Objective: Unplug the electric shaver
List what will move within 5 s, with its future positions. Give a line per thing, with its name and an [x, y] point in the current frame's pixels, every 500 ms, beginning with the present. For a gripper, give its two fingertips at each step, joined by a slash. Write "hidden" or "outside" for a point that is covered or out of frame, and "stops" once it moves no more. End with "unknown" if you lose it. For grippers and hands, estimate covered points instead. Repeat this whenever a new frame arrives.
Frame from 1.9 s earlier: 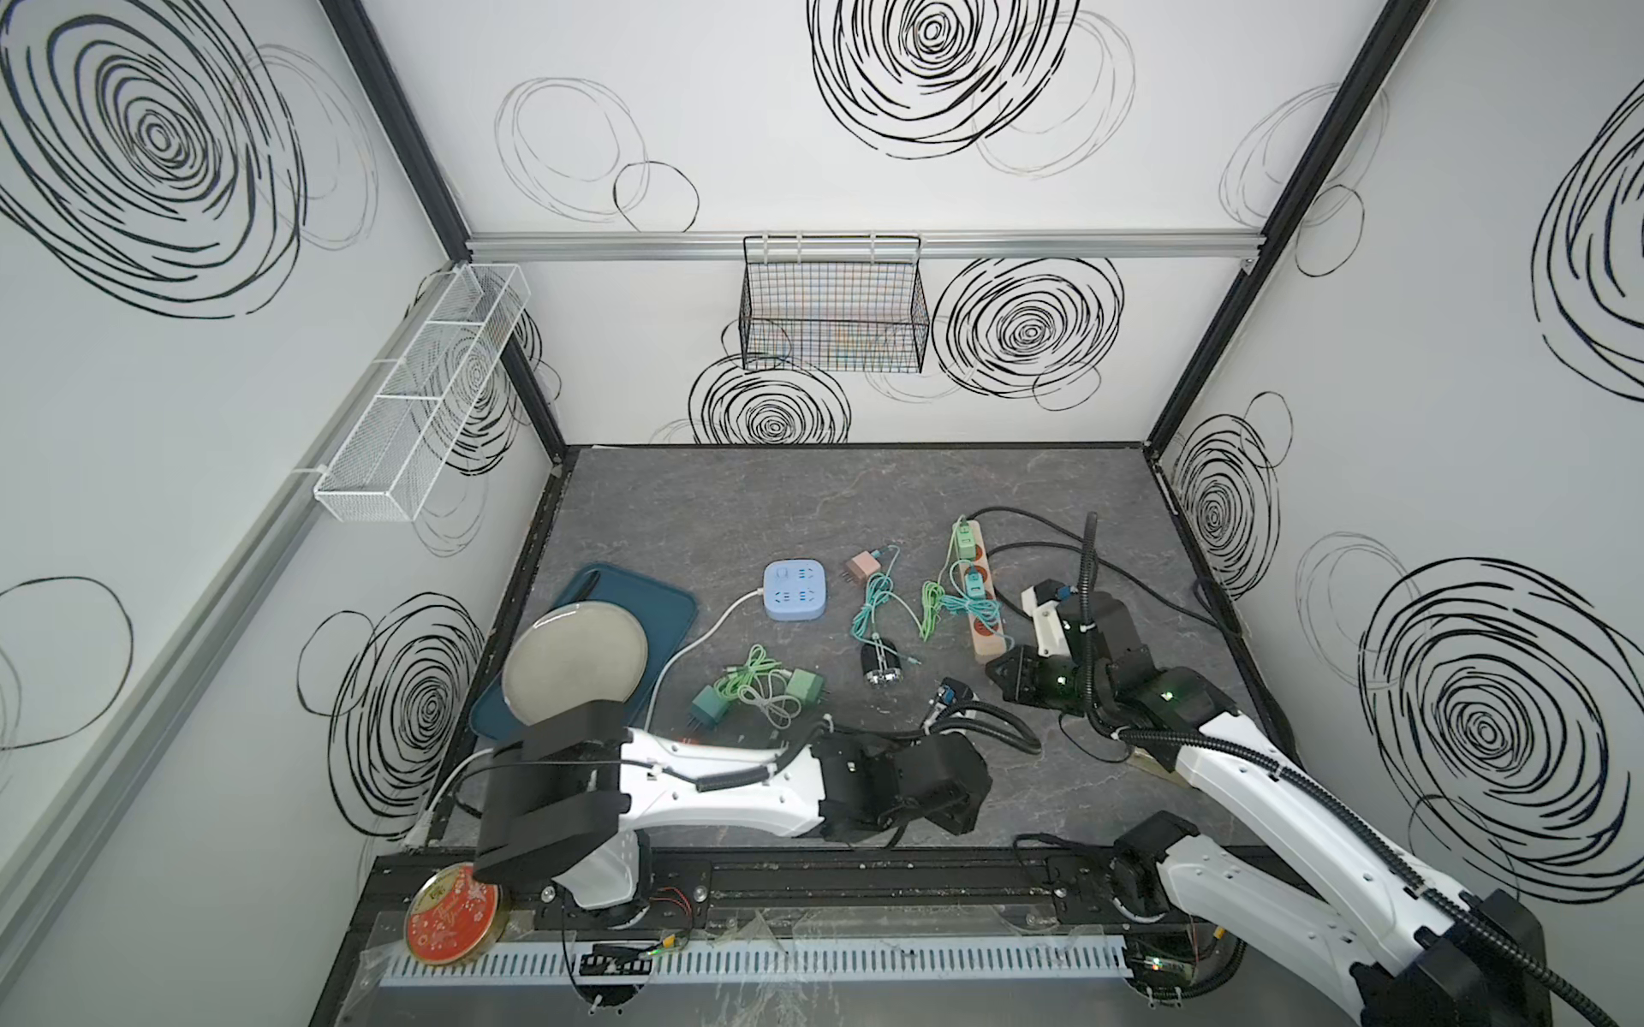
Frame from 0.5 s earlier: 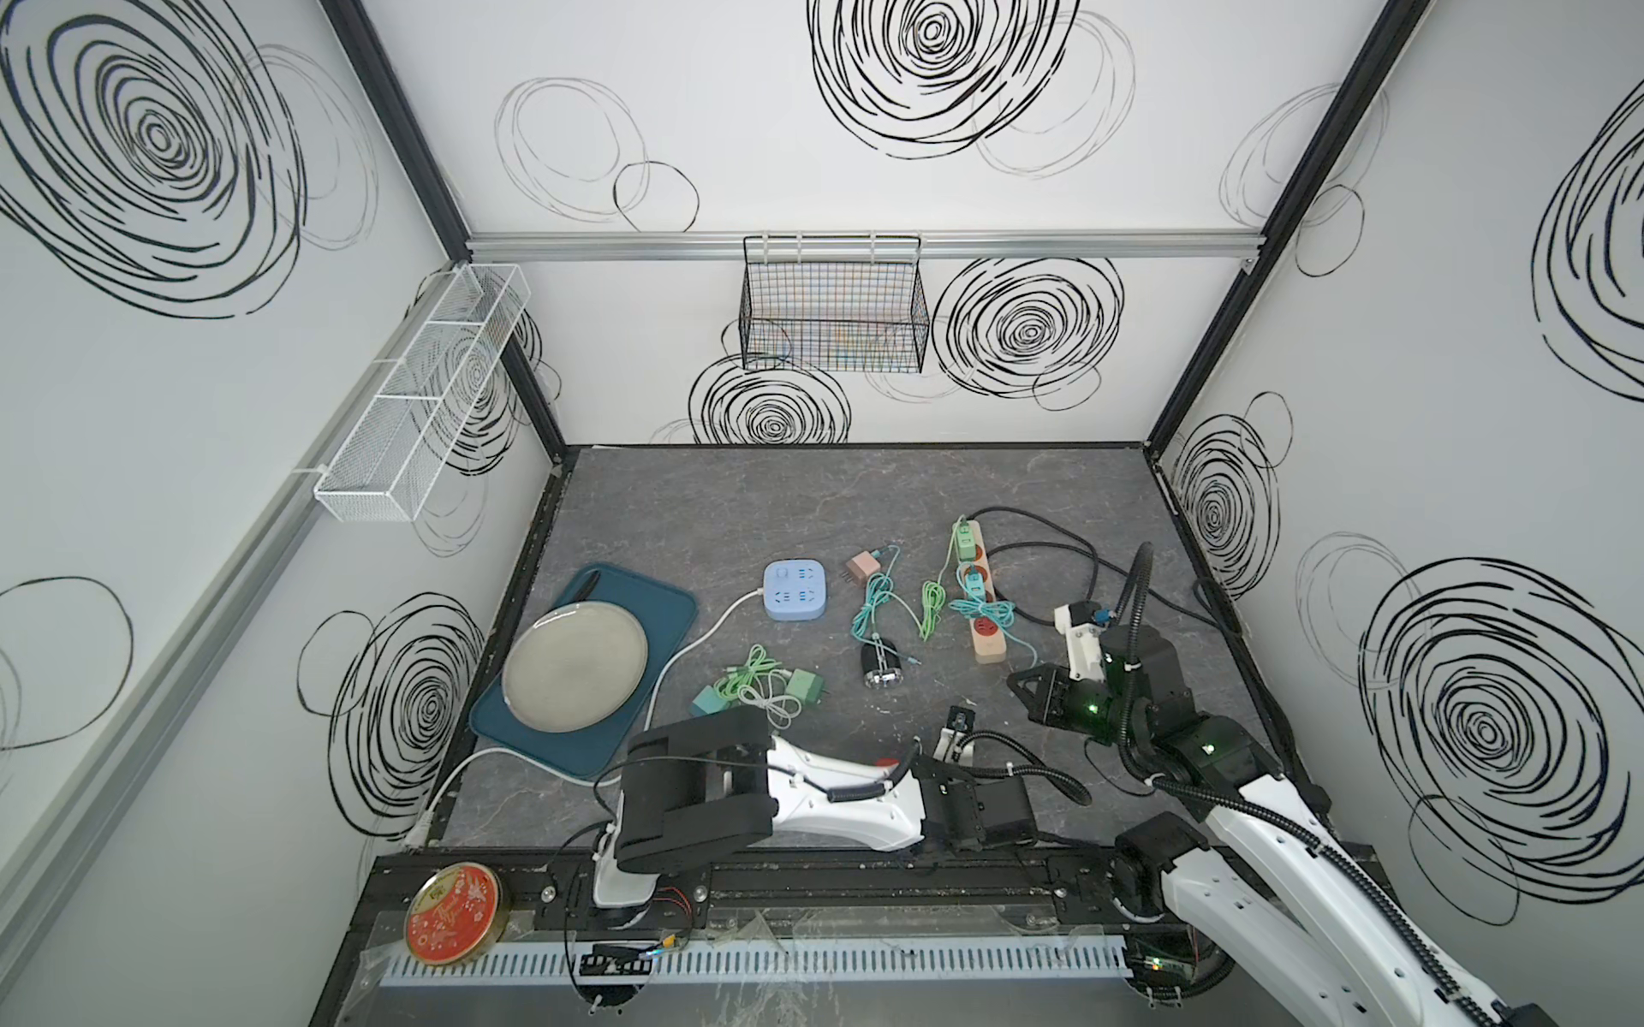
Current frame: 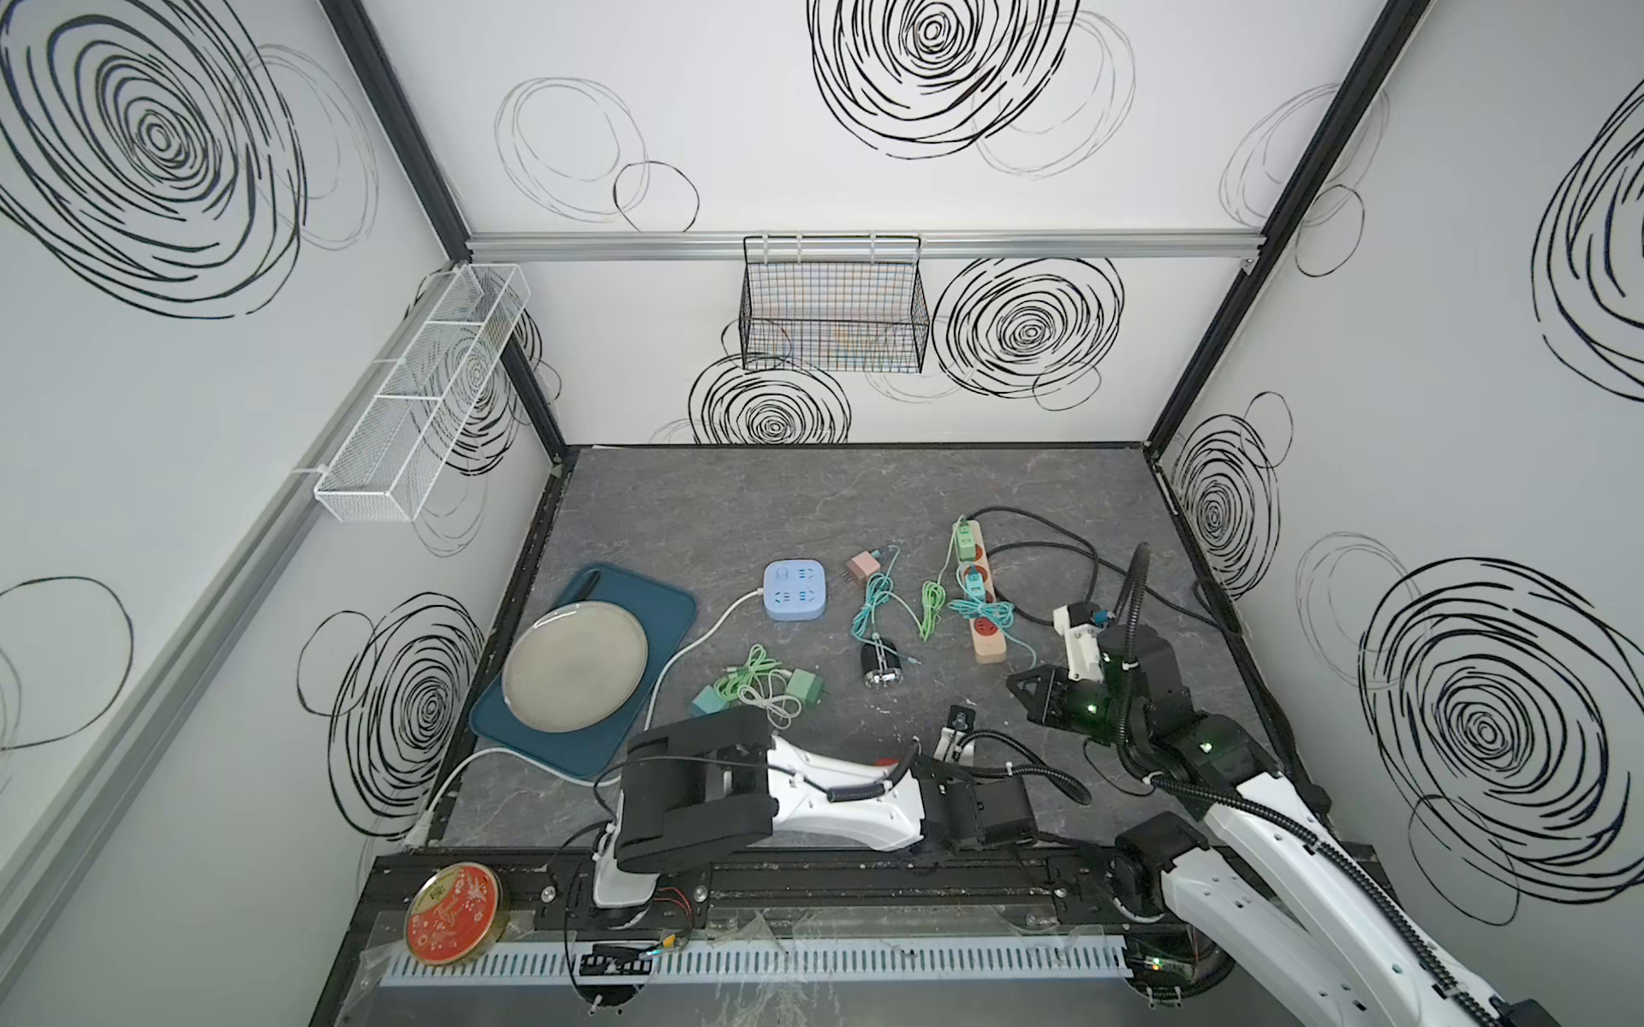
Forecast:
beige power strip with red sockets: [979, 593] [979, 593] [979, 593] [979, 593] [979, 593] [979, 593] [979, 593] [981, 603] [983, 642] [984, 658] [984, 659]
teal charger with cable: [976, 596] [976, 596] [976, 596] [963, 591] [959, 591] [956, 591] [956, 591] [956, 596] [965, 636] [968, 653] [968, 655]
light green charger with cable: [966, 542] [966, 542] [966, 542] [966, 542] [966, 542] [966, 542] [966, 542] [966, 552] [962, 587] [962, 602] [964, 604]
robot's left gripper: [930, 786]/[972, 799] [929, 783]/[977, 798] [942, 739]/[993, 755] [878, 693]/[924, 705] [839, 682]/[883, 689] [833, 686]/[876, 693] [827, 684]/[871, 690] [806, 656]/[847, 655] [844, 611]/[875, 611] [915, 570]/[935, 572] [945, 580]/[966, 584]
robot's right gripper: [1009, 683]/[1013, 683] [1009, 683]/[1012, 684] [999, 693]/[1005, 695] [988, 685]/[1010, 691] [975, 599]/[1002, 601] [959, 580]/[985, 578] [965, 588]/[985, 586] [967, 598]/[984, 596] [973, 650]/[990, 647] stops

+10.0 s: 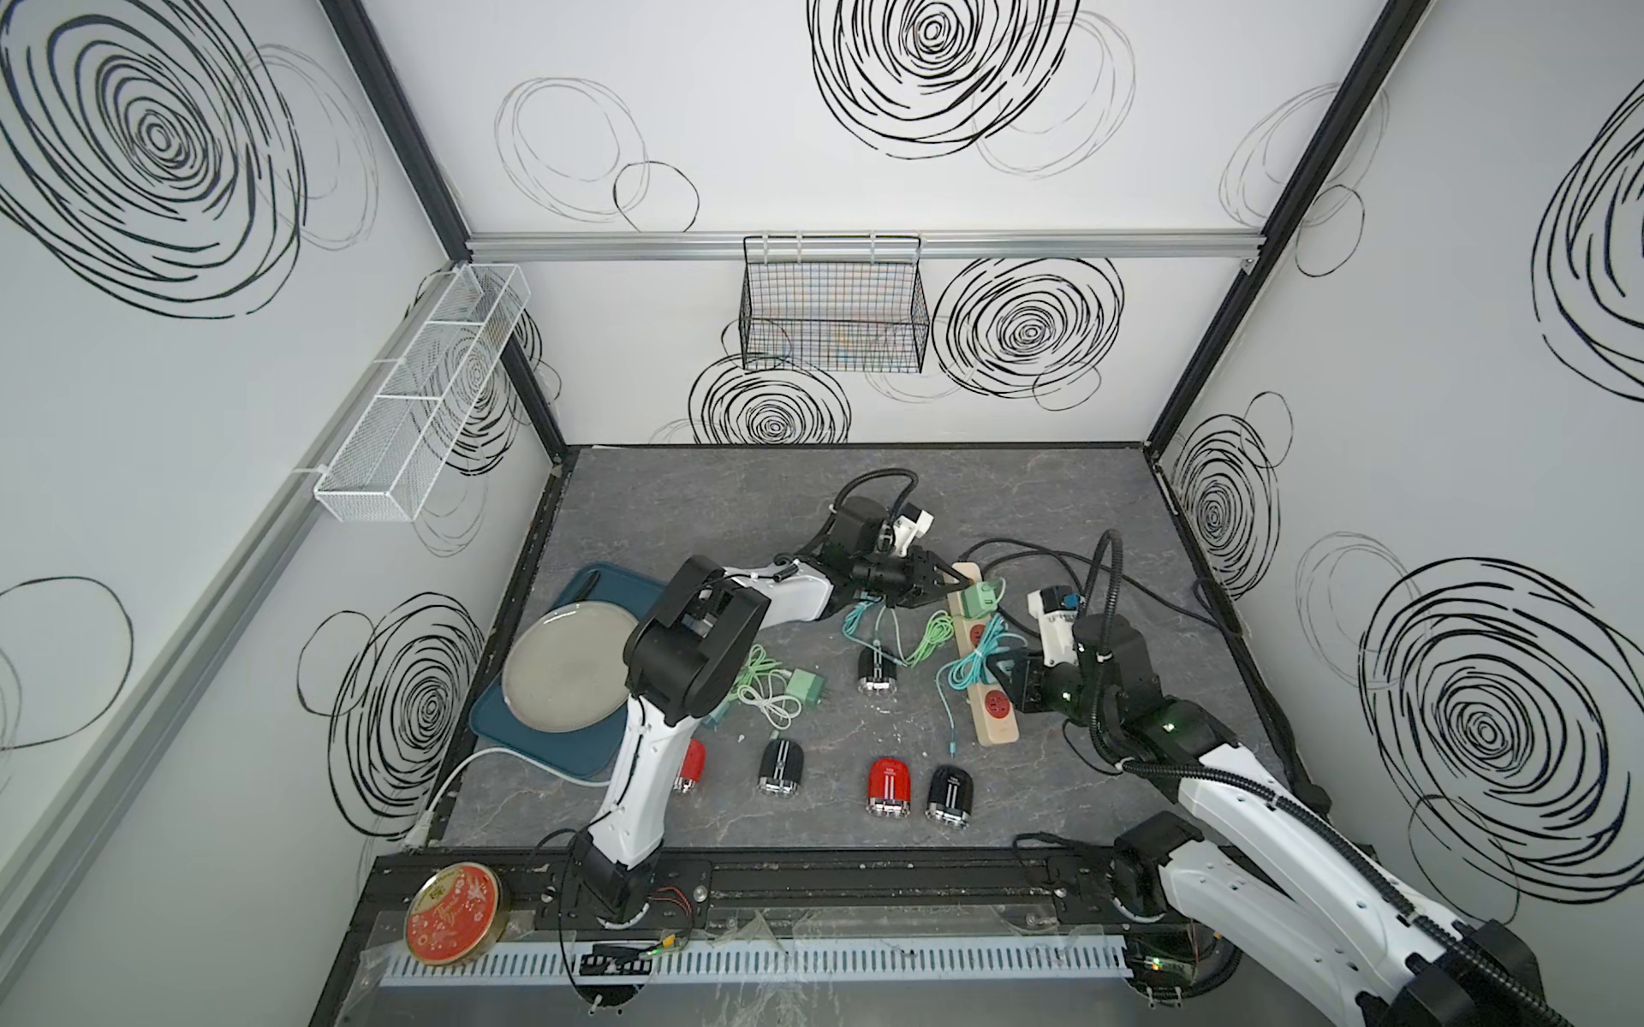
teal charger with cable: [984, 657] [979, 662] [984, 657] [989, 655] [980, 661] [993, 654] [1011, 630] [1017, 614] [1017, 616] [991, 599] [959, 571]
robot's left gripper: [958, 590]/[967, 584] [955, 592]/[965, 587] [954, 589]/[964, 584] [955, 588]/[964, 583] [954, 590]/[963, 585] [958, 589]/[967, 584] [923, 586]/[934, 580] [958, 595]/[970, 590] [978, 601]/[993, 593] [938, 574]/[978, 562] [846, 546]/[896, 541]
robot's right gripper: [989, 661]/[1003, 660] [985, 663]/[1002, 661] [988, 659]/[1003, 659] [991, 661]/[1006, 660] [985, 662]/[1003, 659] [1000, 658]/[1016, 657] [1009, 630]/[1024, 630] [1013, 619]/[1029, 617] [1013, 622]/[1028, 621] [996, 615]/[1011, 613] [959, 561]/[974, 560]

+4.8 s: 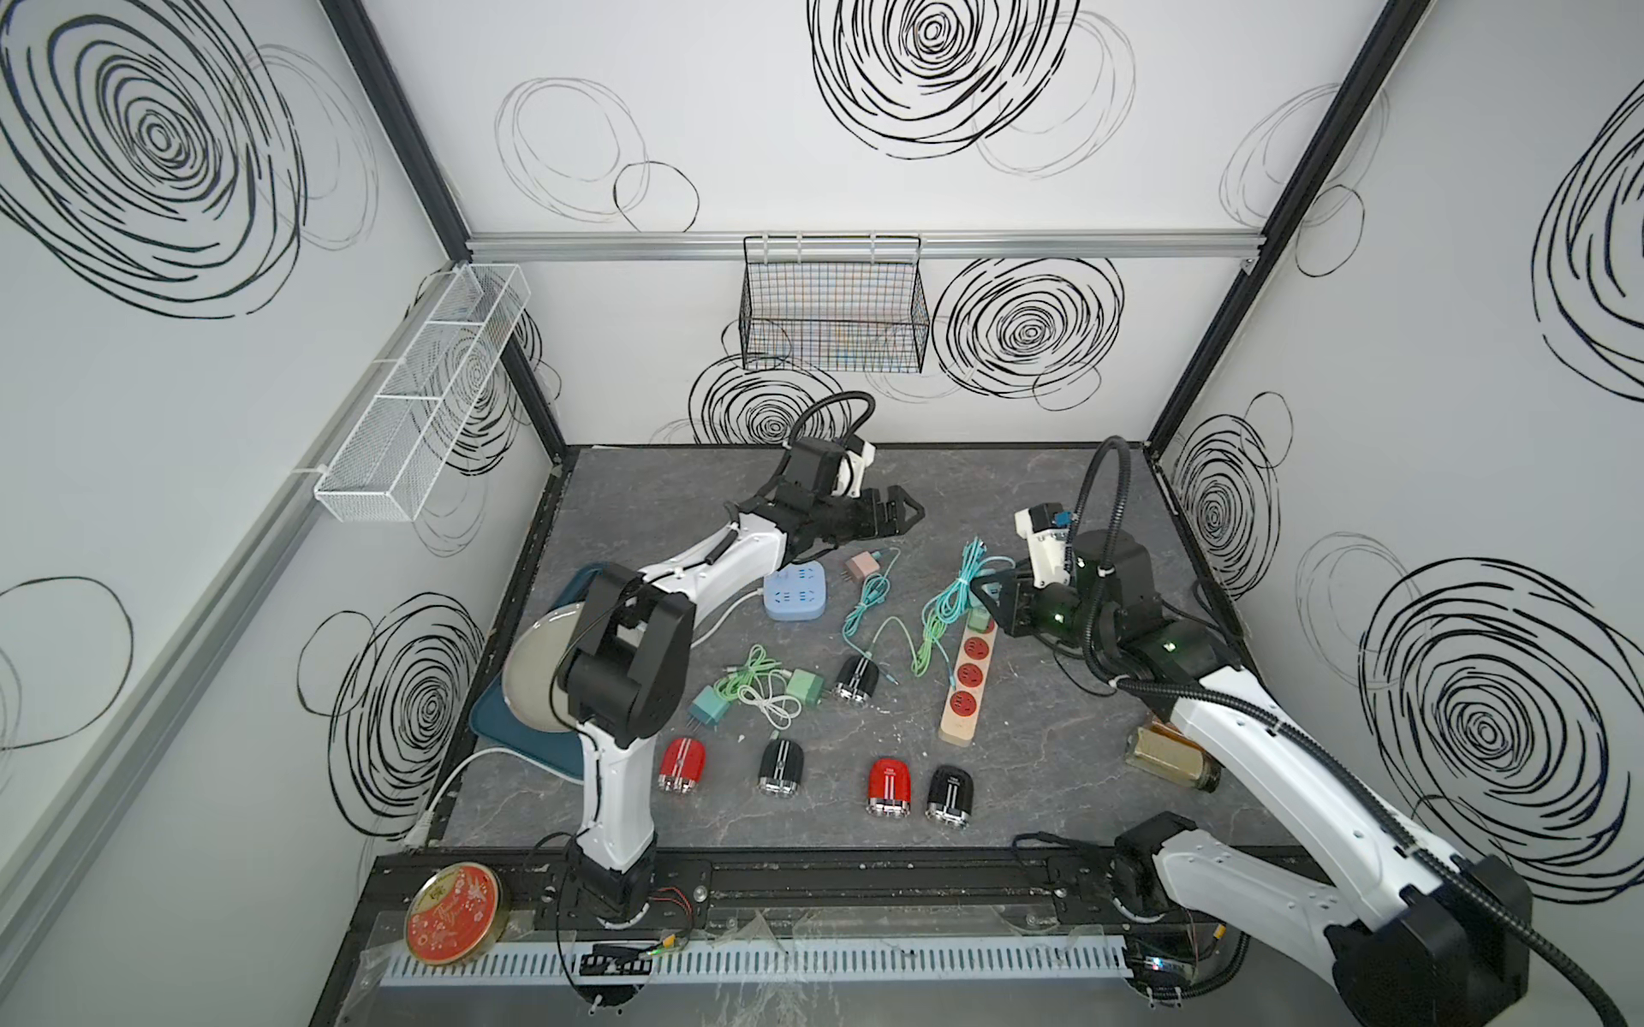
teal charger with cable: [968, 585] [941, 541] [918, 531] [916, 544] [920, 555] stops
robot's left gripper: [881, 523]/[926, 516] [815, 598]/[869, 602] [791, 631]/[849, 643] [790, 651]/[848, 663] [802, 661]/[860, 674] [810, 658]/[868, 675] [808, 655]/[864, 673] [831, 650]/[883, 675] [836, 665]/[879, 688] stops
robot's right gripper: [972, 584]/[987, 583] [939, 527]/[953, 528] [920, 531]/[932, 534] [920, 544]/[932, 548] [923, 556]/[938, 562] [935, 549]/[960, 556] [942, 584]/[966, 582] [938, 693]/[960, 685] [940, 701]/[972, 693] [943, 696]/[975, 690] [948, 690]/[976, 689]

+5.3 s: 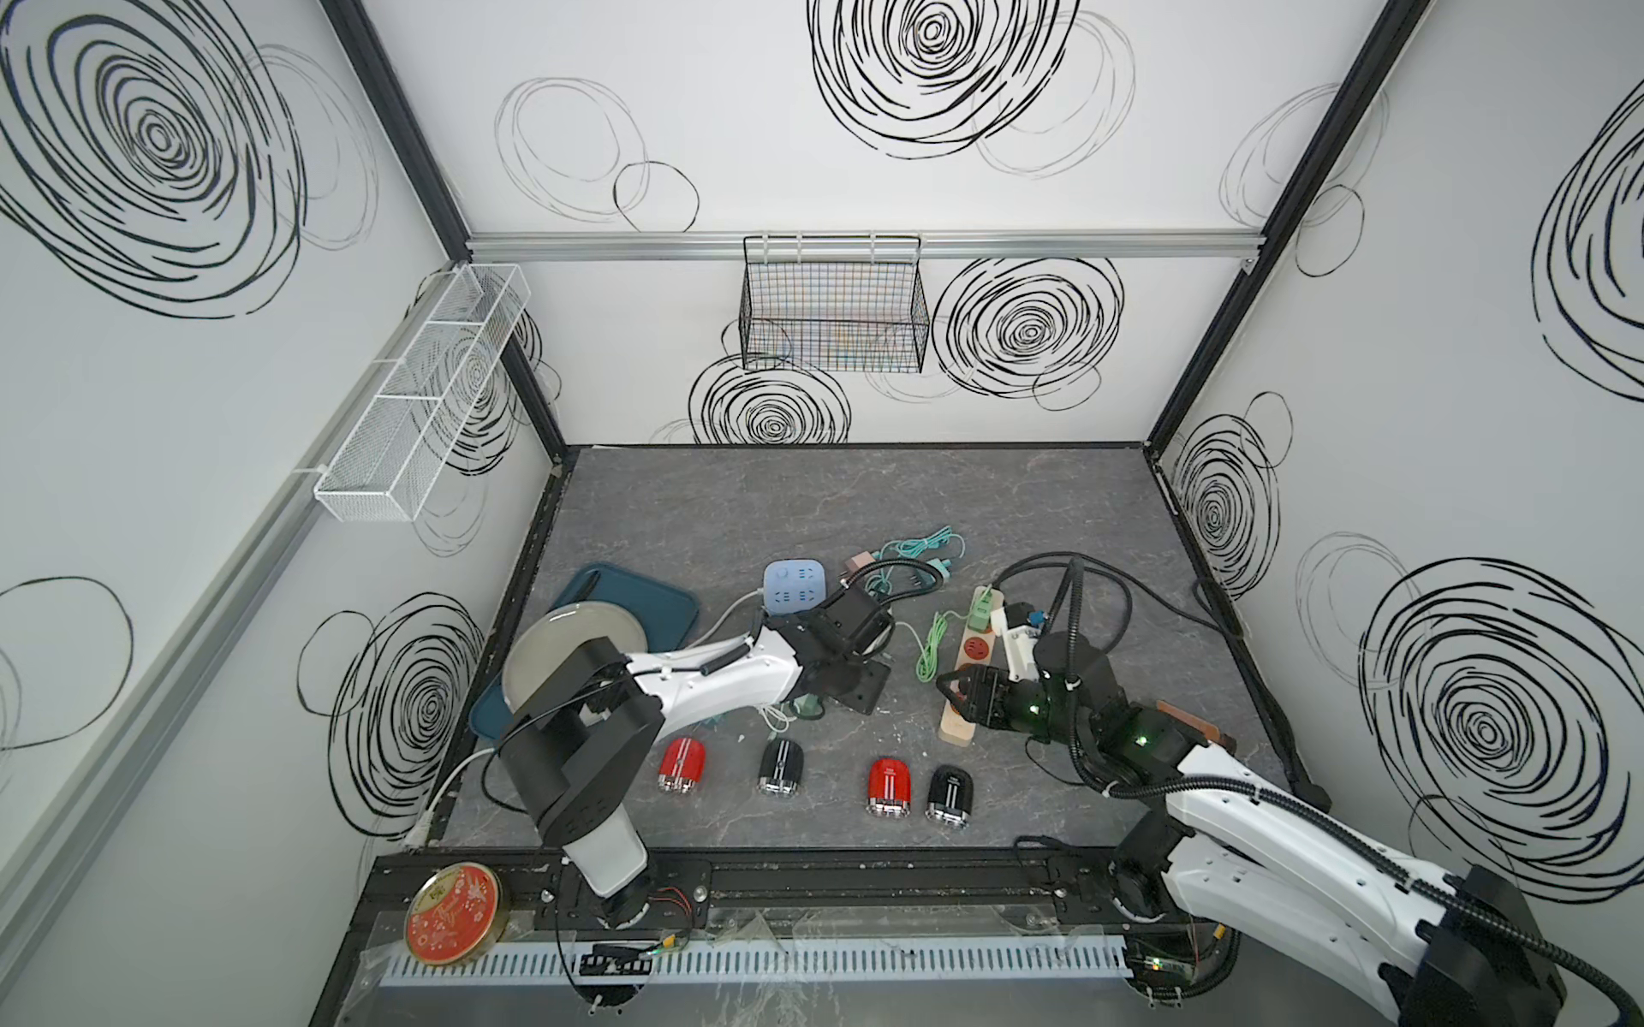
black electric shaver with white stripes: [863, 683] [882, 693] [894, 699] [898, 706] stops
robot's left gripper: [846, 672]/[879, 690] [877, 685]/[907, 706] [893, 685]/[920, 706] [896, 697]/[923, 720] [893, 684]/[920, 707] [891, 686]/[918, 710] [891, 684]/[919, 709] [891, 687]/[920, 713] [899, 683]/[926, 709] stops
robot's right gripper: [936, 684]/[958, 688] [912, 665]/[926, 670] [927, 663]/[936, 666] [915, 655]/[928, 659] [922, 660]/[933, 663] [906, 675]/[916, 679] [900, 673]/[908, 677] [901, 673]/[904, 675] [911, 668]/[914, 669] stops

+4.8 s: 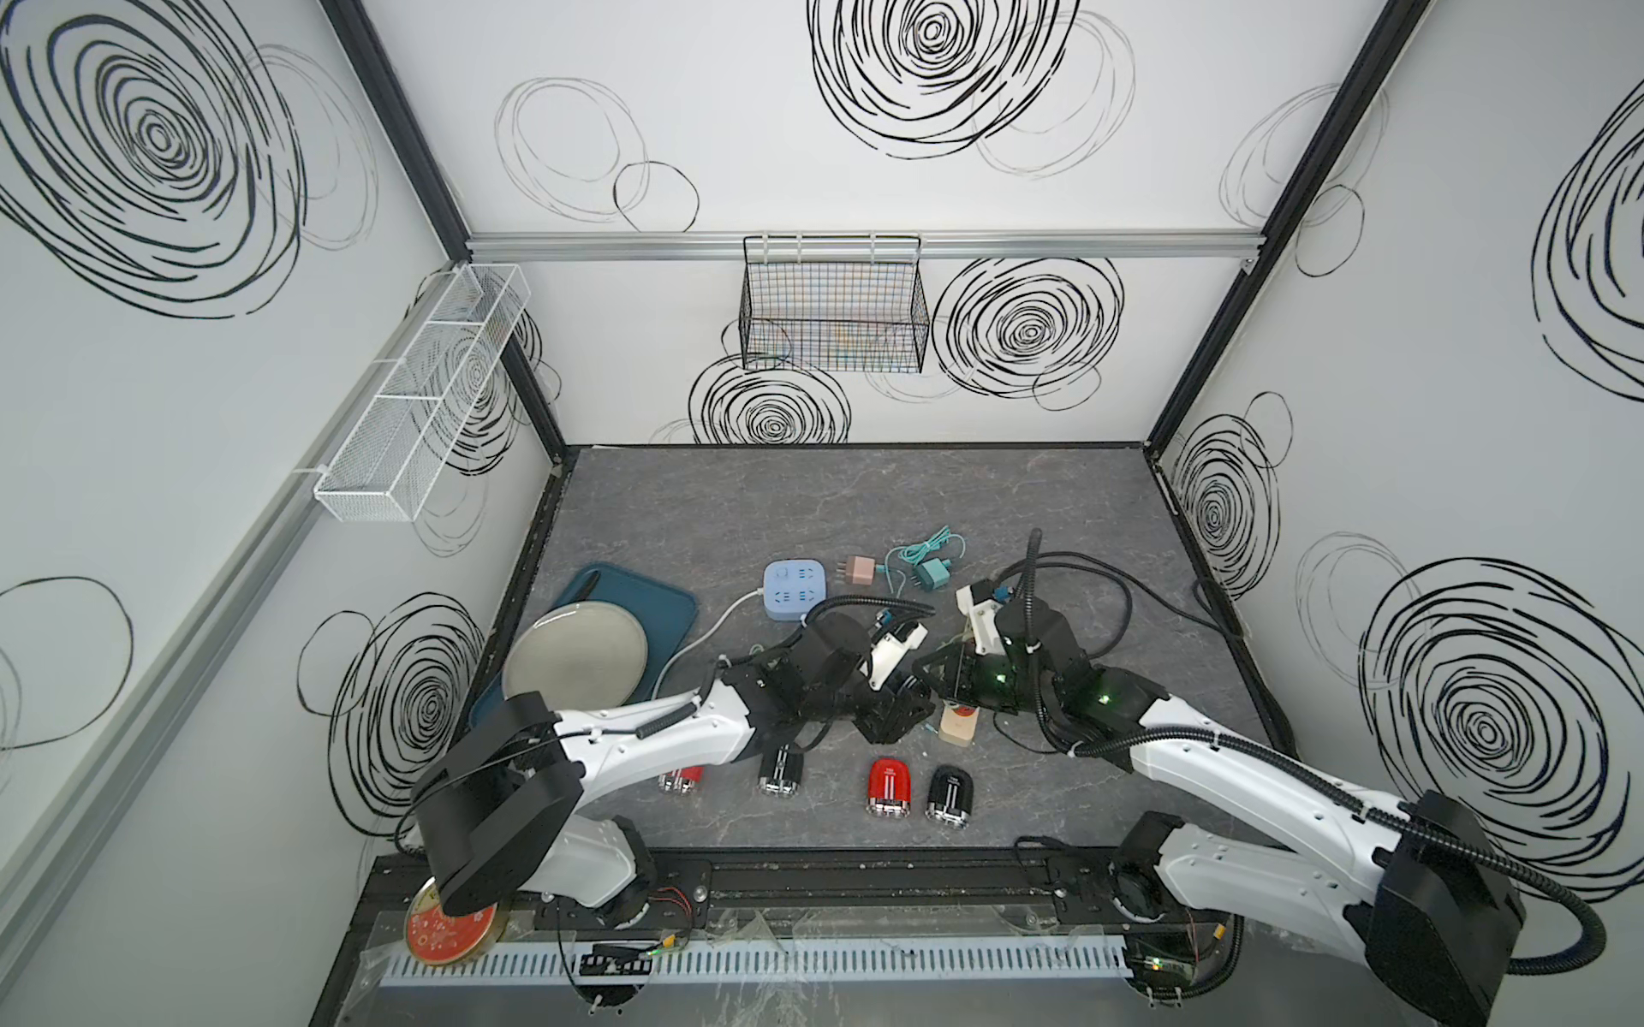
black electric shaver with white stripes: [907, 706] [881, 727] [871, 727] [861, 740] [849, 754] [840, 767] stops
robot's left gripper: [903, 681]/[930, 708] [877, 704]/[904, 730] [865, 702]/[895, 725] [841, 729]/[877, 744] [827, 756]/[865, 771] [820, 743]/[868, 760] [844, 678]/[892, 693] [823, 668]/[882, 688] [804, 669]/[862, 687] [803, 669]/[860, 686] [791, 647]/[844, 649]
robot's right gripper: [917, 665]/[920, 666] [926, 648]/[928, 650] [925, 665]/[928, 666] [931, 687]/[935, 688] [929, 691]/[933, 692] [922, 691]/[938, 693] [948, 629]/[967, 632] [972, 581]/[1007, 589] [969, 596]/[1001, 603] [970, 608]/[992, 614] [951, 597]/[969, 598]

